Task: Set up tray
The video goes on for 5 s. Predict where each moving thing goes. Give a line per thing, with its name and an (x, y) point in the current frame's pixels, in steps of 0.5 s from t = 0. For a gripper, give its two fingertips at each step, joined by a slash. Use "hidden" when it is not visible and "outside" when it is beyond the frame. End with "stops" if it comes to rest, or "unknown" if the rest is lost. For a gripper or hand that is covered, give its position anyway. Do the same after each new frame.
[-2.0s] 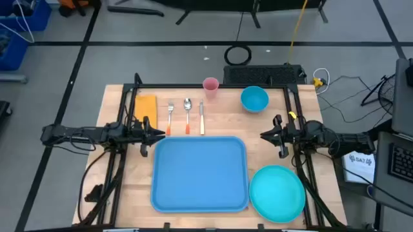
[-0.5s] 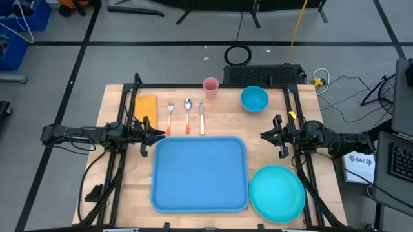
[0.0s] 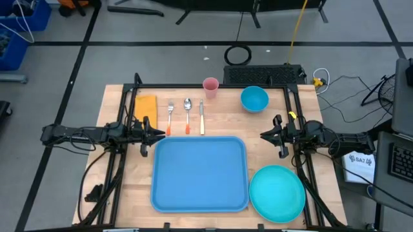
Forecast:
robot's right gripper: (260, 136)/(260, 135) (260, 136)/(260, 135) (260, 136)/(260, 135) (260, 136)/(260, 135) (260, 136)/(260, 135) (266, 132)/(265, 130) (266, 112)/(266, 111) (232, 85)/(233, 84) (223, 72)/(224, 70) (218, 77)/(222, 73) (217, 77)/(222, 73)

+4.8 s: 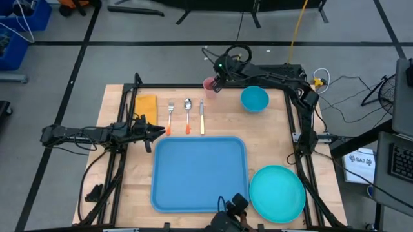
pink cup: (211, 88) (211, 88) (211, 86) (210, 87) (212, 88) (208, 97) (214, 134) (227, 143) (232, 144) stops
robot's right gripper: (217, 78)/(222, 73) (214, 80)/(219, 76) (214, 83)/(219, 79) (214, 82)/(216, 80) (218, 83)/(218, 83) (211, 89)/(211, 89) (213, 123)/(213, 123) (233, 133)/(233, 133) (236, 134)/(236, 134) (234, 135)/(234, 135) (233, 135)/(234, 134)

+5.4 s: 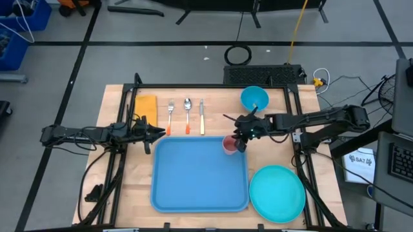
pink cup: (231, 144) (231, 144) (231, 144) (229, 145) (225, 145) (221, 146) (221, 146) (221, 146) hidden hidden hidden
teal plate: (277, 193) (277, 193) (277, 193) (273, 192) (266, 190) (252, 192) (229, 194) (210, 185) (206, 186) (206, 184) (205, 182)
blue tray: (200, 174) (200, 174) (200, 174) (197, 174) (192, 173) (187, 173) stops
robot's right gripper: (231, 135)/(233, 131) (254, 147)/(257, 144) (274, 166)/(277, 162) (275, 169)/(278, 165) (273, 164)/(273, 164) (261, 168)/(261, 168) (233, 166)/(233, 166) (212, 156)/(212, 156) (210, 158)/(210, 158) (210, 159)/(210, 158) (207, 160)/(207, 155)

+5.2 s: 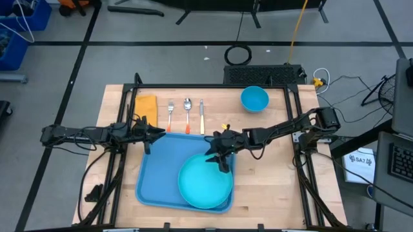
blue bowl: (254, 99) (254, 99) (254, 99) (254, 99) (254, 99) (254, 99) (253, 102) (246, 105) (230, 133) (218, 172) (220, 180)
robot's right gripper: (205, 160)/(204, 154) (209, 145)/(210, 139) (239, 108)/(242, 103) (265, 91)/(269, 88) (265, 97)/(271, 93) (265, 97)/(271, 93) (265, 101)/(269, 98) (256, 95)/(256, 95) (233, 116)/(233, 116) (216, 157)/(216, 157) (216, 164)/(216, 164)

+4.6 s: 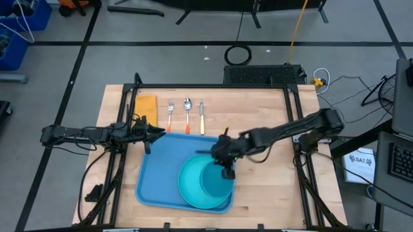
teal plate: (205, 181) (206, 181) (215, 182) (218, 182) stops
blue bowl: (217, 179) (221, 180) (230, 182) (232, 182) (229, 184) (224, 183) stops
blue tray: (187, 173) (187, 173) (194, 175) (198, 174) stops
robot's right gripper: (214, 161)/(214, 161) (219, 164)/(219, 164) (230, 164)/(230, 164) (235, 163)/(235, 163) (227, 169)/(227, 169) (220, 164)/(220, 164) (220, 164)/(220, 164) (220, 167)/(220, 166) (218, 168)/(218, 166) (212, 168)/(212, 162) (229, 131)/(229, 125)

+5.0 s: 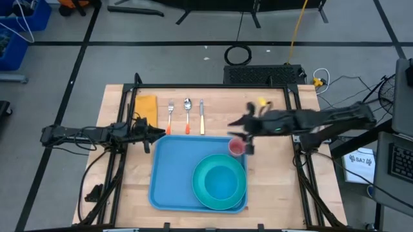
robot's left gripper: (166, 131)/(166, 134) (160, 122)/(162, 124) (164, 117)/(166, 120) (162, 128)/(164, 129) (160, 129)/(160, 129) (159, 126)/(159, 126) (155, 129)/(160, 132) (151, 127)/(156, 131) (153, 126)/(159, 131) (149, 128)/(154, 133) (152, 127)/(158, 131)
robot's right gripper: (229, 131)/(229, 125) (259, 110)/(261, 105) (262, 122)/(263, 117) stops

